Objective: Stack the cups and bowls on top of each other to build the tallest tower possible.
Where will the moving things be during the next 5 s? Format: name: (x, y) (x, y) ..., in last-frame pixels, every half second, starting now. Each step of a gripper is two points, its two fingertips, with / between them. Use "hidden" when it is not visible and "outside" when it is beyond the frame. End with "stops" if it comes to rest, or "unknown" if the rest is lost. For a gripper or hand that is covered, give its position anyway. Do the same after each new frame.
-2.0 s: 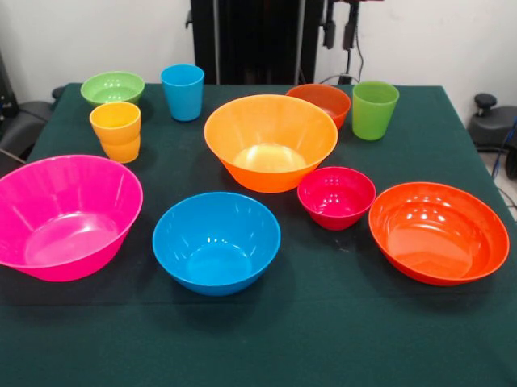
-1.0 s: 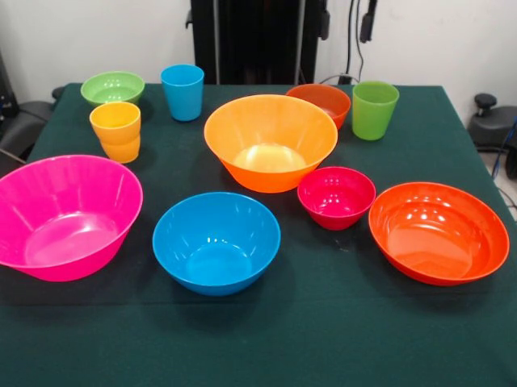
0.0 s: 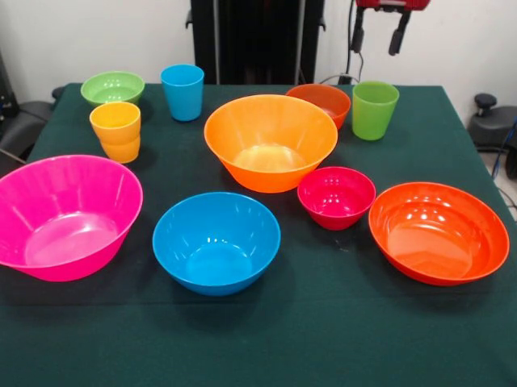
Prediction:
gripper: (397, 52)/(369, 50) (375, 63)/(348, 60) (365, 72)/(339, 68) (360, 77)/(335, 73) (358, 81)/(333, 77) (365, 78)/(340, 73) (368, 77)/(343, 73) (374, 72)/(348, 68) (372, 64)/(344, 59) (366, 74)/(339, 69) (363, 99)/(337, 94)

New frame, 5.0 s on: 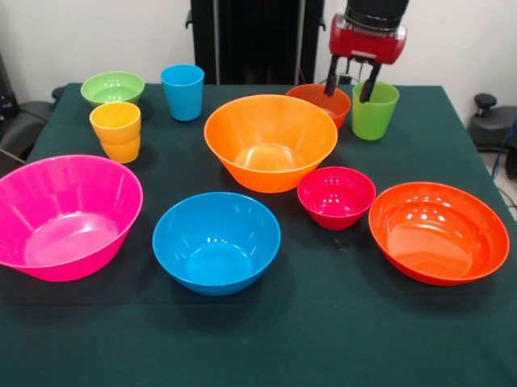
gripper: (363, 102)/(337, 97) (368, 111)/(343, 106) (365, 110)/(340, 105) (371, 98)/(343, 93) (376, 88)/(347, 83) (371, 83)/(344, 78) (369, 86)/(342, 81) (365, 96)/(339, 92) (354, 107)/(330, 102) (350, 112)/(326, 107) (360, 102)/(335, 98)

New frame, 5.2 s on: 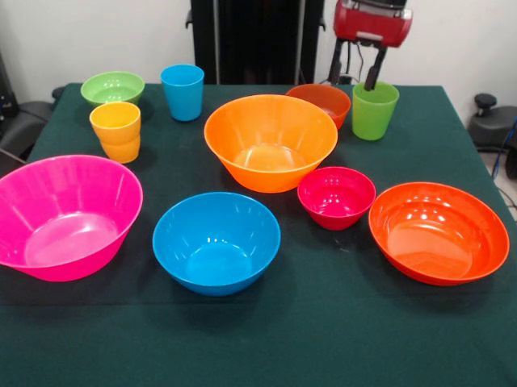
green plastic cup: (374, 110) (374, 110) (374, 110) (374, 110) (374, 110) (374, 110) (370, 109) (366, 107) (366, 110) stops
gripper: (367, 91)/(341, 86) (392, 72)/(364, 67) (401, 65)/(375, 61) (375, 57)/(349, 53) (376, 72)/(350, 68) (368, 88)/(344, 84) (354, 97)/(331, 93) (350, 100)/(329, 96) (357, 100)/(336, 95) (370, 86)/(348, 79) (346, 86)/(322, 78)

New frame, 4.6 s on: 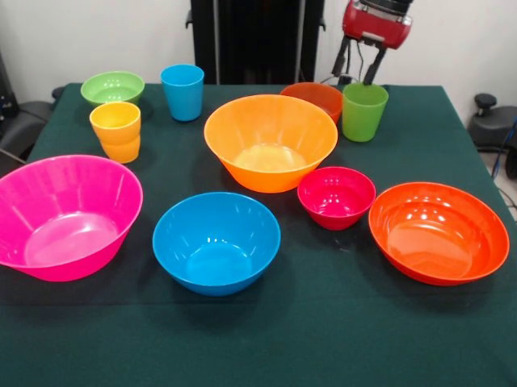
green plastic cup: (364, 111) (364, 111) (364, 111) (364, 111) (364, 111) (364, 111) (364, 111) (364, 111) (359, 115) (353, 117) (358, 113)
gripper: (368, 85)/(345, 78) (341, 86)/(317, 78) (346, 85)/(322, 78) (361, 83)/(337, 76) (350, 93)/(326, 86) (355, 103)/(333, 96) (353, 111)/(331, 104) (349, 113)/(328, 106) (341, 109)/(340, 109) (337, 108)/(337, 108) (343, 104)/(343, 104)

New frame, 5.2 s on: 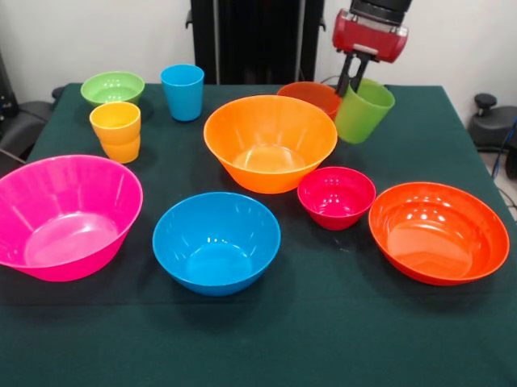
green plastic cup: (363, 110) (382, 75) (387, 49) (371, 41) (351, 43) (339, 50) (318, 56) (320, 64) (333, 91) (326, 101) (313, 87)
gripper: (347, 100)/(347, 100) (367, 68)/(367, 68) (371, 33)/(371, 33) (351, 24)/(351, 24) (332, 30)/(332, 30) (328, 38)/(328, 38) (298, 46)/(298, 46) (300, 51)/(300, 51) (311, 82)/(311, 82) (303, 95)/(303, 95) (284, 77)/(284, 77)

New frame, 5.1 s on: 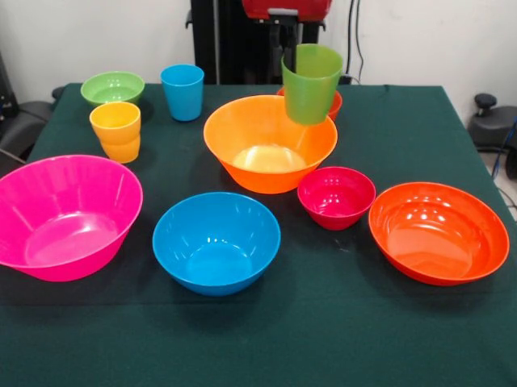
green plastic cup: (311, 83) (327, 80) (315, 75) (294, 72) (287, 75) (293, 81) (258, 137) (249, 137) (263, 135) (255, 140) (254, 139)
gripper: (286, 74)/(286, 74) (307, 72)/(307, 72) (290, 65)/(290, 65) (264, 62)/(264, 62) (261, 65)/(261, 65) (270, 66)/(270, 66) (284, 67)/(251, 67) (289, 67)/(256, 67) (300, 68)/(267, 68) (323, 73)/(290, 74) (324, 74)/(291, 75)

